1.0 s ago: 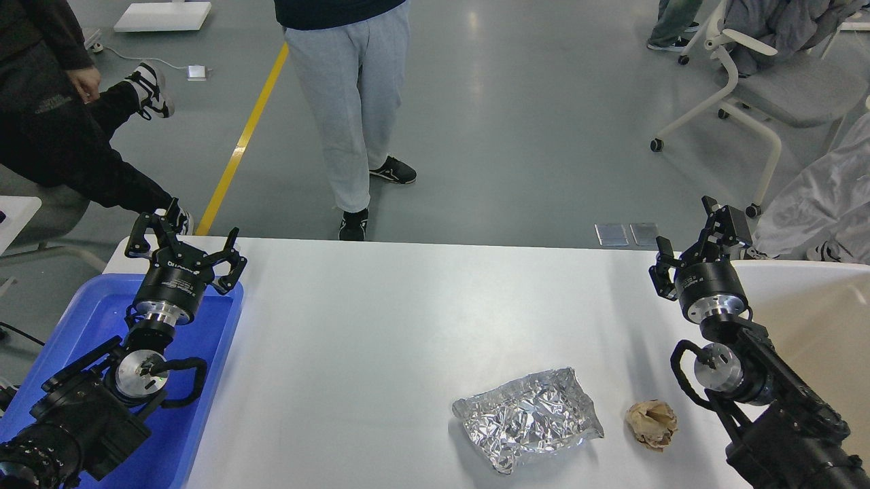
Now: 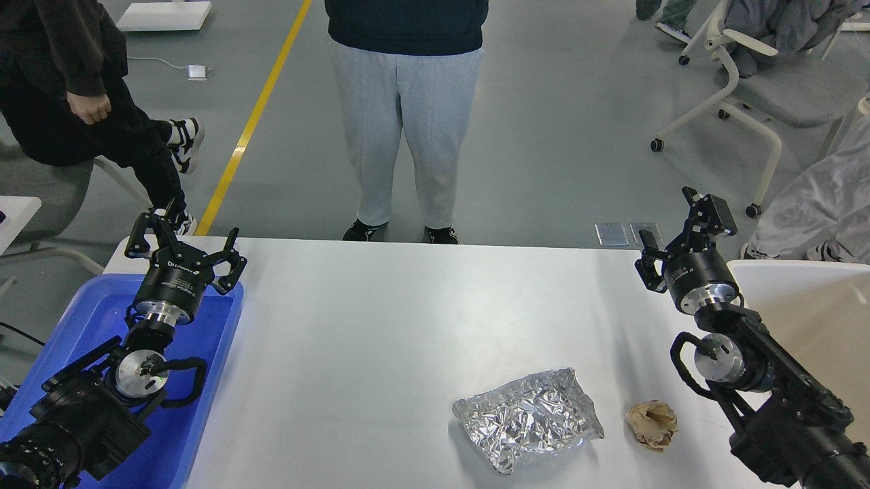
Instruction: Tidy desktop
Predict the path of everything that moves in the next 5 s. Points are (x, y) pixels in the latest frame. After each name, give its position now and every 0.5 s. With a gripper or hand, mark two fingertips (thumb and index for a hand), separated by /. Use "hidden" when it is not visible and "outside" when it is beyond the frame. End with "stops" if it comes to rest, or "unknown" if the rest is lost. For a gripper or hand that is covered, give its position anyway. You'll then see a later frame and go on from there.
crumpled aluminum foil tray: (527, 417) (527, 417) (527, 417) (527, 417) (527, 417) (527, 417) (527, 417) (527, 417) (525, 416) (527, 411) (542, 351)
human hand on the left: (107, 111)/(95, 122) (35, 58)/(24, 68) (75, 20)/(65, 30) (76, 18)/(69, 29) (209, 19)/(205, 30) (275, 10)/(267, 17) outside outside outside outside outside
human hand on the right: outside (113, 79)/(102, 87) (172, 31)/(163, 38) (136, 6)/(128, 13) outside outside outside outside outside (523, 9)/(537, 18) outside
robot's right gripper: (696, 188)/(655, 226) (655, 174)/(633, 220) (586, 202)/(604, 235) (560, 266)/(598, 271) (564, 334)/(602, 316) (552, 372)/(591, 354) (546, 392)/(586, 376) (551, 395)/(560, 390) (558, 386)/(558, 386) (561, 377)/(561, 377) (580, 320)/(580, 320)

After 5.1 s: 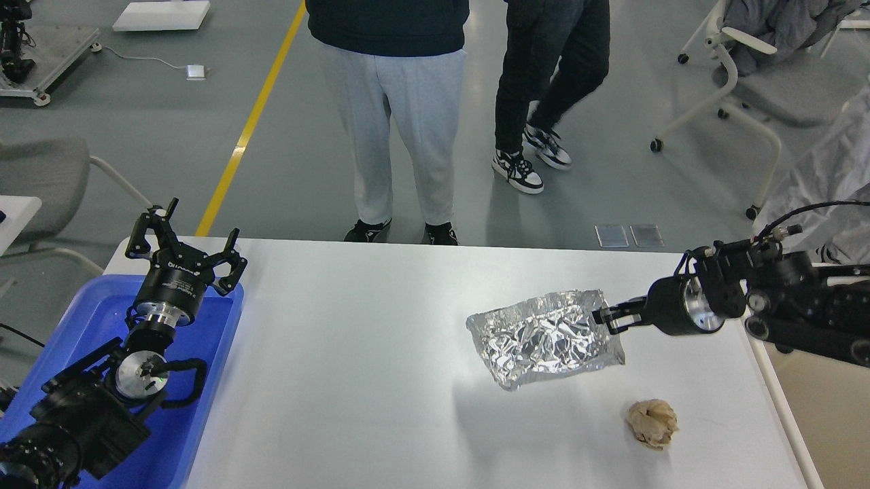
crumpled aluminum foil tray: (545, 337) (567, 281) (601, 247) (693, 227) (816, 231) (855, 265) (863, 304) (864, 335) (852, 348) (792, 387) hidden
human hand on the left: outside (601, 46)/(578, 60) (582, 35)/(571, 42) (621, 86)/(613, 95) (697, 132)/(687, 147) (667, 133)/(653, 144) outside outside outside outside outside
human hand on the right: outside (701, 24)/(708, 35) (741, 38)/(745, 46) (729, 38)/(733, 43) (771, 63)/(769, 73) (841, 127)/(845, 136) outside outside outside outside outside
robot's right gripper: (584, 308)/(584, 308) (609, 245)/(609, 245) (631, 210)/(631, 210) (746, 211)/(746, 211) outside outside outside outside outside outside outside

